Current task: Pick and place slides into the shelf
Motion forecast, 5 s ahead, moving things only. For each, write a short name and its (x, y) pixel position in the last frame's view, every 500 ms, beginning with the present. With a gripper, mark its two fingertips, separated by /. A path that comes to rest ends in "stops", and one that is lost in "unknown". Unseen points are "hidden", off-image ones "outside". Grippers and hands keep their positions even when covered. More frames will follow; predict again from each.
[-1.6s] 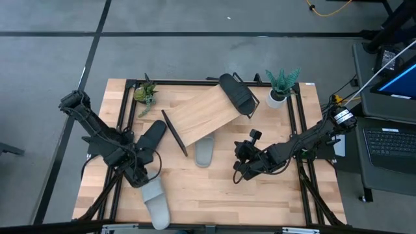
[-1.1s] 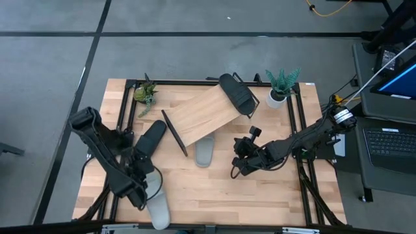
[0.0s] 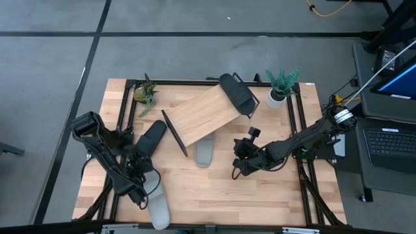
black slide sandal: (150, 138) (150, 137) (150, 137) (151, 136) (148, 138) (150, 146) (152, 157) (159, 166) (172, 168) (184, 157) (197, 146)
robot's left gripper: (141, 152)/(143, 159) (138, 146)/(140, 153) (140, 145)/(142, 152) (143, 142)/(145, 148) (141, 145)/(142, 146) (137, 152)/(137, 152) (140, 161)/(140, 161) (143, 169)/(143, 169) (155, 178)/(155, 179) (169, 173)/(169, 173) (181, 151)/(181, 151)
robot's right gripper: (235, 140)/(235, 140) (234, 140)/(235, 140) (234, 140)/(234, 140) (234, 140)/(234, 140) (234, 140)/(234, 140) (234, 140)/(234, 140) (230, 142)/(230, 141) (230, 142)/(230, 142) stops

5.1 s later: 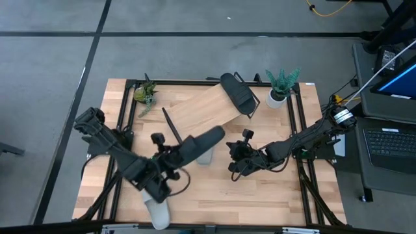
black slide sandal: (200, 144) (200, 115) (200, 104) (201, 107) (205, 108) (211, 110) (215, 110) (217, 109) (219, 109) stops
robot's left gripper: (182, 145)/(183, 145) (188, 113)/(188, 114) (184, 102)/(184, 102) (188, 108)/(188, 108) (196, 111)/(197, 112) (207, 111)/(207, 113) (211, 111)/(211, 112) (214, 109)/(215, 113) (218, 111)/(219, 116) (222, 110)/(224, 114) (222, 111)/(223, 117)

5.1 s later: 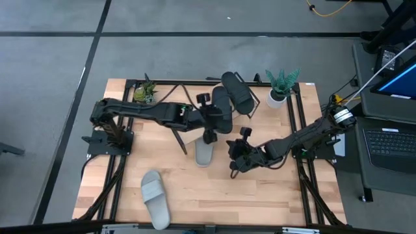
robot's left gripper: (220, 112)/(221, 117) (206, 110)/(207, 116) (193, 113)/(194, 119) (183, 115)/(184, 121) (180, 112)/(181, 117) stops
robot's right gripper: (227, 142)/(227, 141) (224, 150)/(224, 149) (226, 146)/(226, 146) (223, 138)/(225, 132) (223, 139)/(224, 132) (222, 138)/(223, 132) (224, 135)/(224, 129) (226, 136)/(226, 130) (226, 132)/(226, 132) (226, 130)/(226, 129) (225, 124)/(225, 124)

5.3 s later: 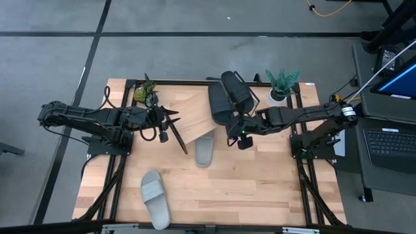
robot's right gripper: (229, 123)/(229, 123) (231, 123)/(231, 123) (237, 124)/(237, 124) (235, 125)/(235, 125) (234, 125)/(234, 125) (236, 125)/(236, 125) (236, 123)/(236, 120) (241, 122)/(240, 119) (240, 117)/(240, 115) (240, 118)/(240, 114) (240, 116)/(240, 111)

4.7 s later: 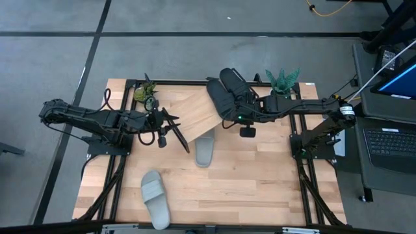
robot's right gripper: (240, 116)/(240, 112) (239, 117)/(239, 113) (237, 125)/(237, 125) (237, 121)/(237, 119) (237, 121)/(237, 118) (236, 121)/(237, 118) (239, 123)/(239, 120) (239, 129)/(239, 127) (241, 126)/(241, 126) (236, 136)/(236, 136) (230, 141)/(230, 141)

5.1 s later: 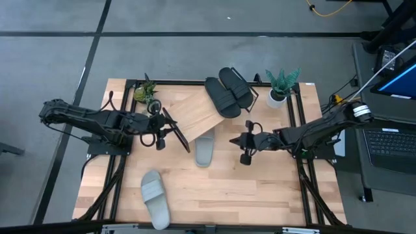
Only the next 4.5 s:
robot's left gripper: (178, 123)/(178, 128) (178, 140)/(178, 145) (173, 154)/(172, 159) stops
robot's right gripper: (230, 142)/(230, 141) (219, 145)/(219, 145) (210, 148)/(210, 147) (205, 162)/(205, 155) (203, 168)/(202, 161) stops

